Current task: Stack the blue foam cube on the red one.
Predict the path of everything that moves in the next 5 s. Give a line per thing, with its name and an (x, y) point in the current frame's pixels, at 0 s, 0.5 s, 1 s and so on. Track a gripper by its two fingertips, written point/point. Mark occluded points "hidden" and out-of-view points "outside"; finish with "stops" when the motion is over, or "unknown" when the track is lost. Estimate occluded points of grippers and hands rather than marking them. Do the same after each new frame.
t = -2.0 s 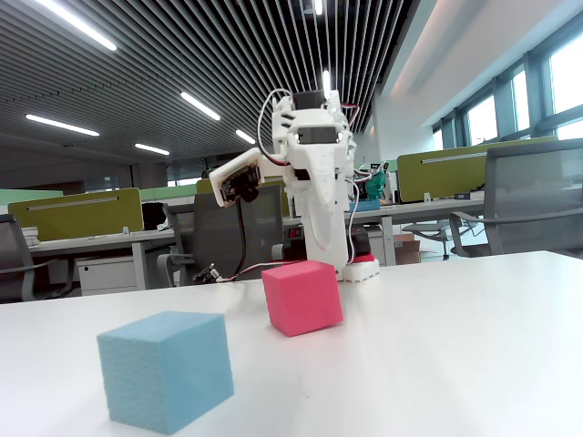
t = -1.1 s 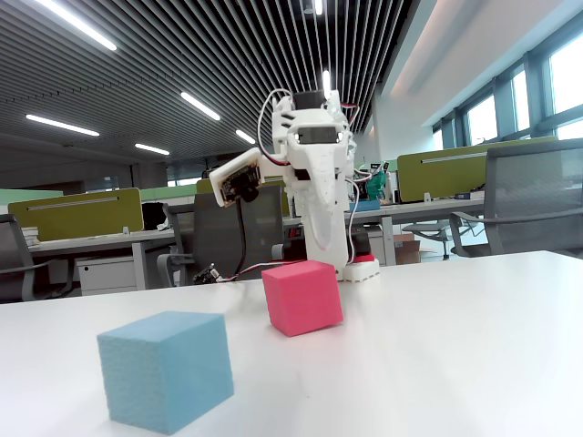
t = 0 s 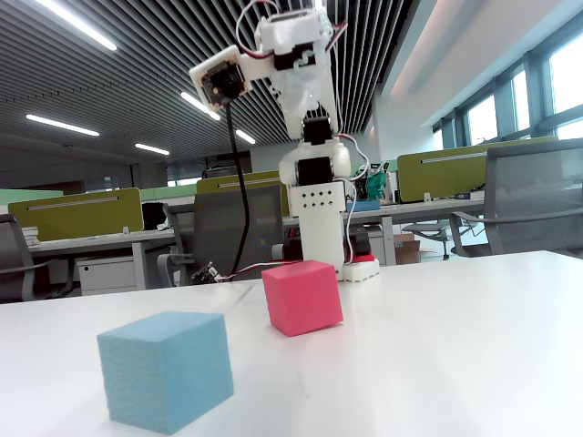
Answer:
blue foam cube: (167, 369) (167, 369) (167, 369) (167, 369) (167, 369) (169, 366) (174, 314) (191, 155) (230, 160) (269, 166) (301, 184)
white robot gripper: (294, 134)/(297, 137) (191, 66)/(239, 127) (117, 110)/(200, 156) (83, 276)/(198, 274) (95, 348)/(207, 318) (110, 367)/(207, 325) (121, 311)/(210, 280) (145, 139)/(224, 142) (195, 147)/(251, 150) (245, 155)/(279, 158) (286, 174)/(302, 175)

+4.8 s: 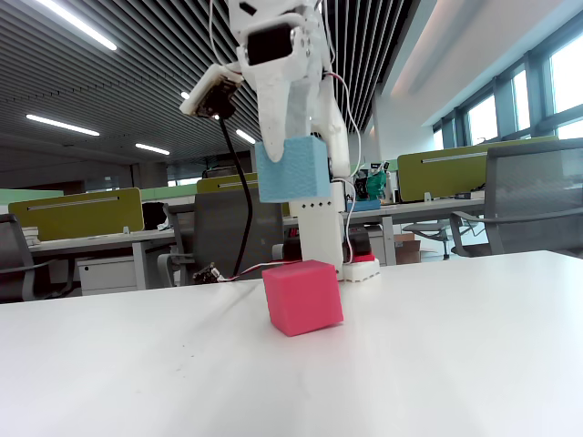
blue foam cube: (292, 169) (313, 205) (299, 219) (297, 242) (291, 243) (285, 243) stops
white robot gripper: (275, 159)/(295, 163) (303, 196)/(312, 194) (291, 210)/(300, 208) (287, 234)/(297, 229) (295, 204)/(301, 199) (303, 173)/(305, 169) (309, 175)/(308, 175) (314, 197)/(312, 205) (319, 219)/(316, 236) (325, 219)/(320, 244) (329, 215)/(322, 244)

